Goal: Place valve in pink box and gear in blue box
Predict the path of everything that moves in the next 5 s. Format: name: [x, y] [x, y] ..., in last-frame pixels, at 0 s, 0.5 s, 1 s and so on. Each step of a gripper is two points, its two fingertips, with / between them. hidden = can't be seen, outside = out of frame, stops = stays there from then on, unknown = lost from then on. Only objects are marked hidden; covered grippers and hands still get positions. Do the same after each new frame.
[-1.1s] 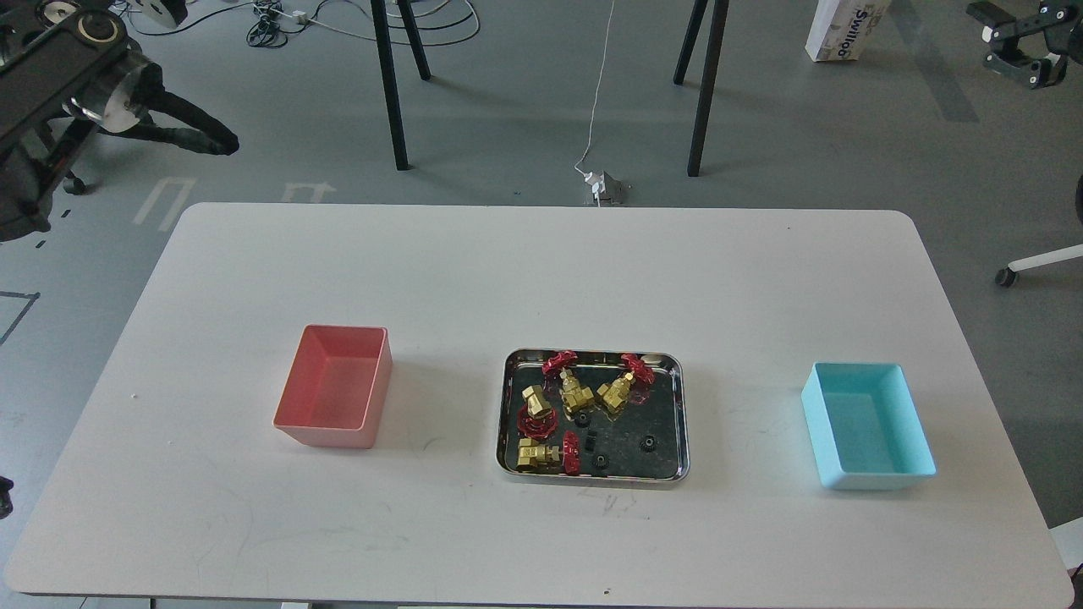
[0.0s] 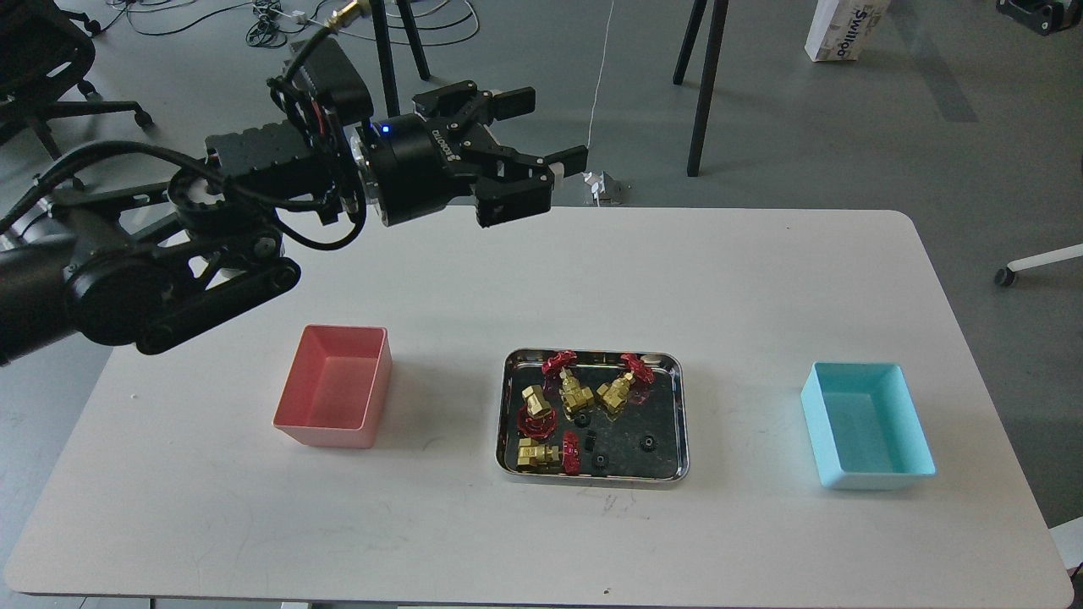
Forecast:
brass valve with red handwheel: [536, 411] [536, 411] [536, 411] [536, 411] [536, 411] [536, 407] [534, 404] [533, 396] [532, 370] [435, 356] [325, 354]
robot's left gripper: [571, 145]/[521, 99] [580, 325]/[541, 262] [578, 423]/[544, 363] [586, 436]/[551, 379] [582, 416]/[545, 360] [565, 410]/[527, 364] [554, 407]/[525, 372] [542, 398]/[531, 386] [549, 385]/[539, 374] [427, 295]/[413, 287] [338, 357]/[324, 349]

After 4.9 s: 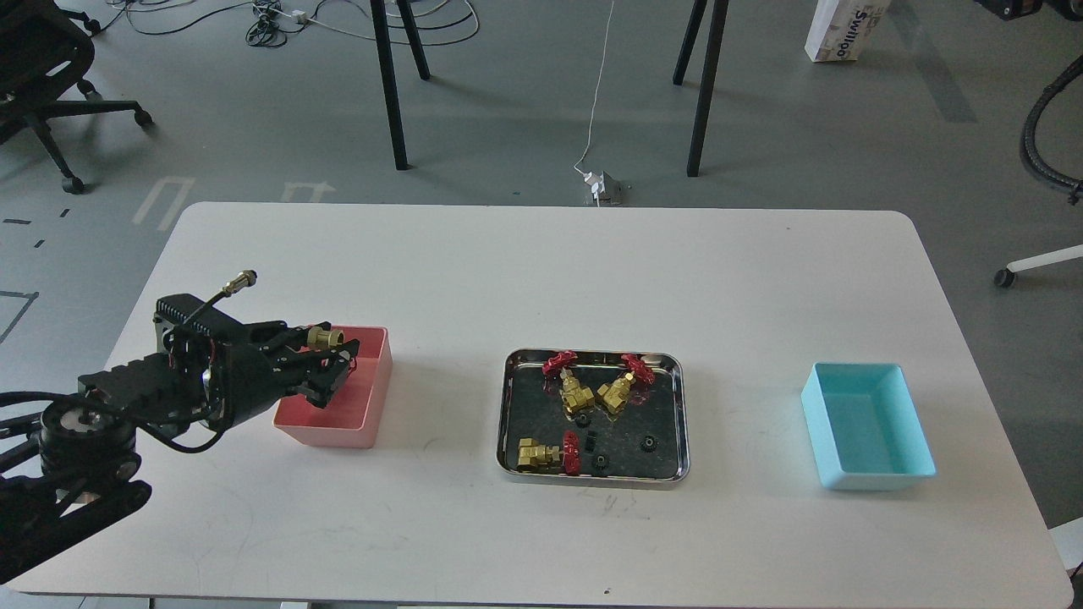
brass valve with red handwheel: [323, 348] [333, 382] [347, 374] stops
small black gear: [648, 443] [648, 443] [648, 443] [648, 443] [648, 443] [648, 443] [648, 443] [648, 443] [644, 433] [711, 356] [872, 402]
robot's left gripper: [342, 345]/[328, 337] [337, 357]/[287, 334] [290, 132]/[234, 144] outside outside outside outside outside outside outside outside
robot's right gripper: outside outside outside [633, 354]/[684, 327] [619, 449]/[646, 409] [626, 462]/[651, 421] [639, 458]/[661, 424] [645, 446]/[657, 429] [647, 425]/[651, 420] [682, 354]/[688, 350] [882, 407]/[894, 405]

